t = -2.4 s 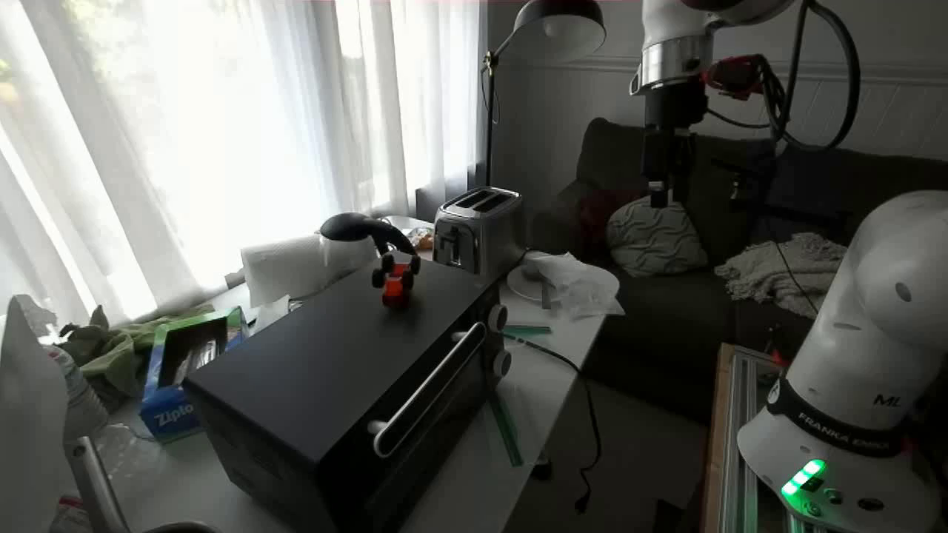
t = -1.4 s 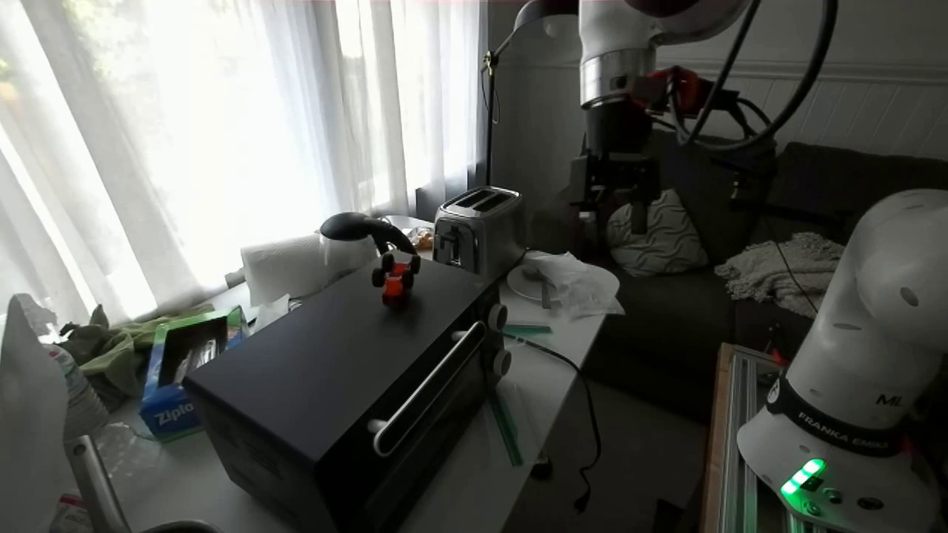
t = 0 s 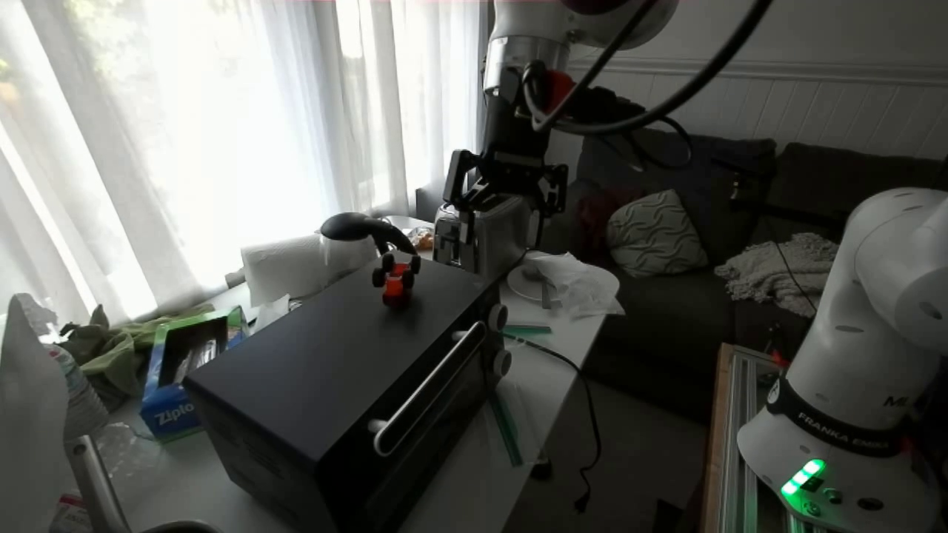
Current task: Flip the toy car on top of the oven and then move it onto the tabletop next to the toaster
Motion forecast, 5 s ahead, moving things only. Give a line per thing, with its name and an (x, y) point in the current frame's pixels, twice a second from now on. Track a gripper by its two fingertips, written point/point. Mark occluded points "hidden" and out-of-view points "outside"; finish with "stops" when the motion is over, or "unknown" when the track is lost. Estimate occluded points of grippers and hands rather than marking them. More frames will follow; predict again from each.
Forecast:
red and blue toy car: (397, 280) (397, 280) (397, 280) (397, 280) (397, 280) (397, 280) (397, 281) (389, 287) (367, 293) stops
gripper: (531, 245)/(470, 244) (485, 250)/(424, 249) (445, 250)/(385, 248) (430, 256)/(372, 255) (431, 265)/(374, 268) (433, 272)/(377, 275) (421, 282)/(383, 283) (410, 285)/(392, 285) (408, 282)/(391, 282) (418, 277)/(369, 275) (418, 258)/(359, 251)

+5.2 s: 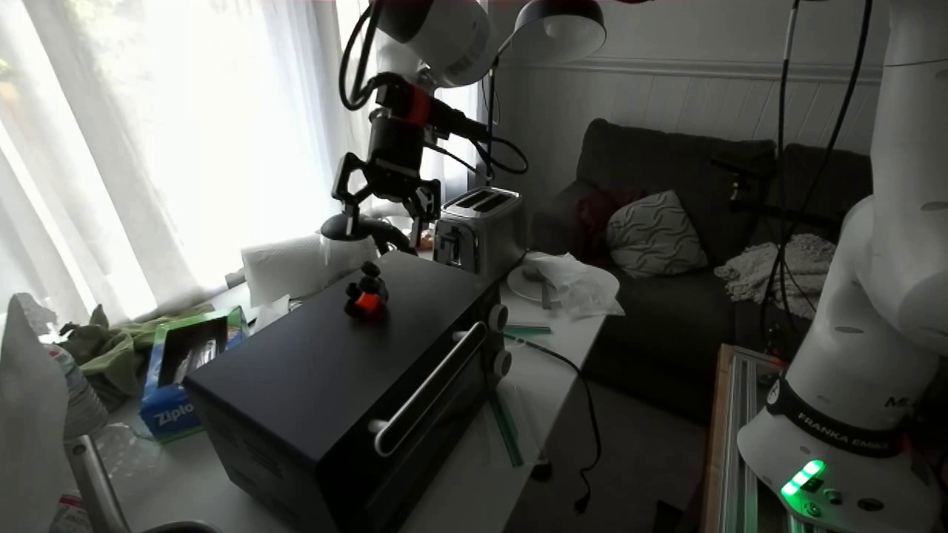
gripper: (415, 248)/(358, 238) (413, 239)/(358, 227) (422, 246)/(383, 241) (414, 247)/(396, 248) (395, 247)/(397, 253) (392, 249)/(398, 254) (391, 254)/(400, 261) (388, 270)/(399, 279) (386, 282)/(402, 294) (376, 287)/(396, 304) (371, 287)/(389, 307)

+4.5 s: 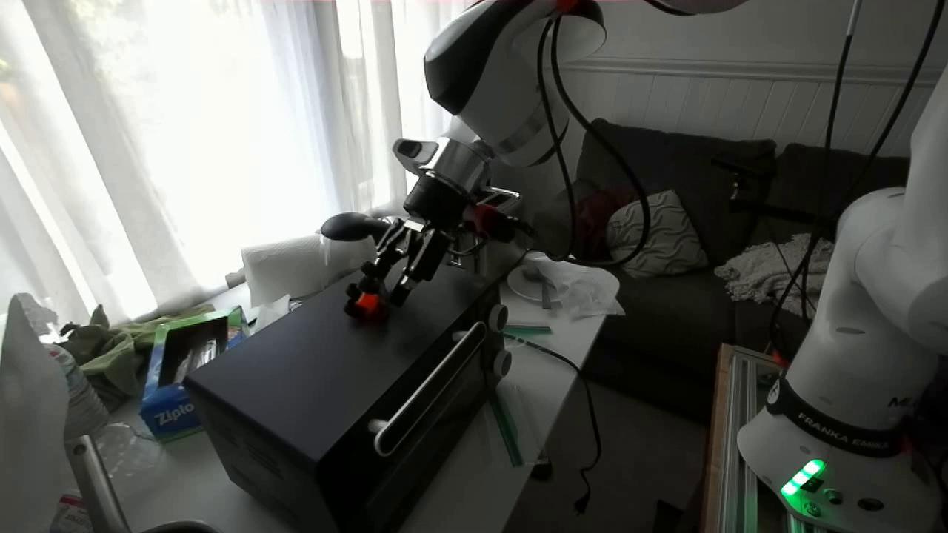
red and blue toy car: (367, 293) (367, 295) (367, 296) (371, 295) (388, 289) (420, 271) (443, 244) (438, 247) (432, 251) (437, 242) (433, 254)
gripper: (376, 287)/(395, 304) (371, 288)/(389, 308) (368, 293)/(380, 308) (368, 291)/(381, 307) (385, 278)/(400, 297) (413, 261)/(432, 284) (430, 216)/(457, 236) (422, 240)/(451, 257) (414, 237)/(443, 253) (417, 228)/(445, 243) (418, 253)/(443, 267)

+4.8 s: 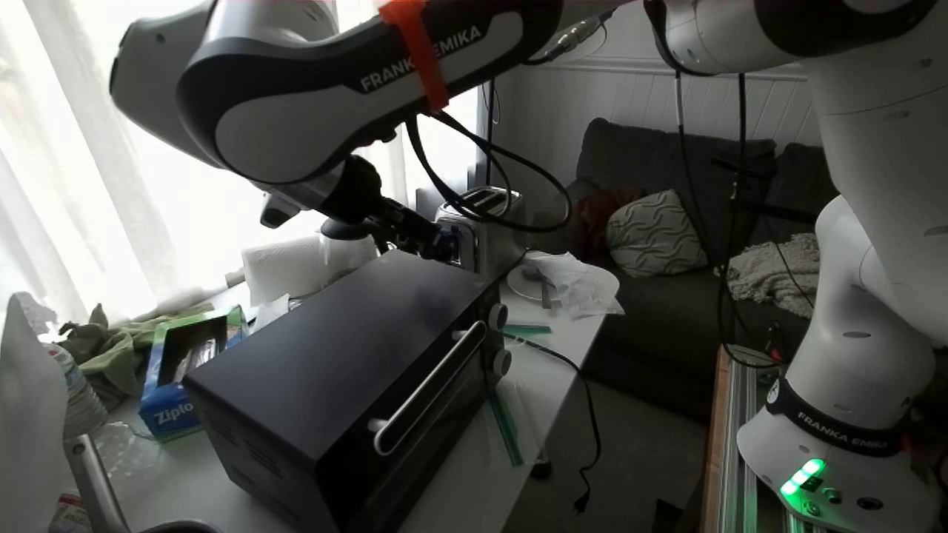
red and blue toy car: (437, 241) (428, 271) (425, 272) (424, 272) (424, 272) (424, 272) (424, 272) (424, 272) (424, 269) (425, 263) (430, 253)
gripper: (418, 230)/(445, 244) (416, 260)/(441, 274) (407, 264)/(436, 281) (395, 250)/(421, 267) (383, 231)/(393, 250) (402, 219)/(401, 238) (428, 223)/(420, 241) (440, 234)/(428, 252) (427, 253)/(411, 276) (429, 263)/(420, 278) (433, 244)/(424, 257)

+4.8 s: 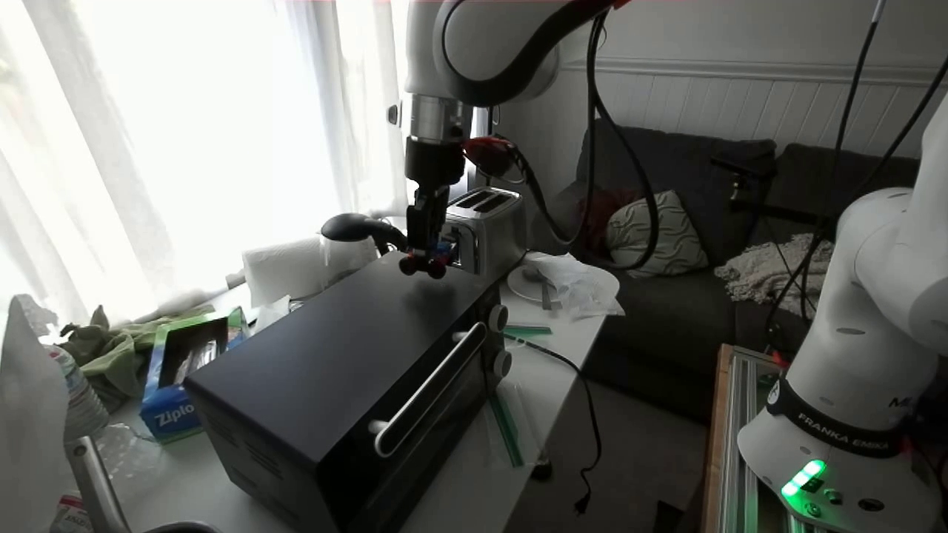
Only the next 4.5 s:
red and blue toy car: (425, 259) (436, 243) (447, 227) (463, 231) (480, 244) (495, 276) (496, 301) stops
gripper: (431, 254)/(422, 268) (443, 230)/(434, 242) (452, 222)/(444, 232) (465, 224)/(455, 234) (489, 241)/(481, 250) (502, 278)/(495, 286) (502, 298)/(495, 306) (502, 305)/(494, 313) (504, 296)/(491, 308) (509, 264)/(500, 278)

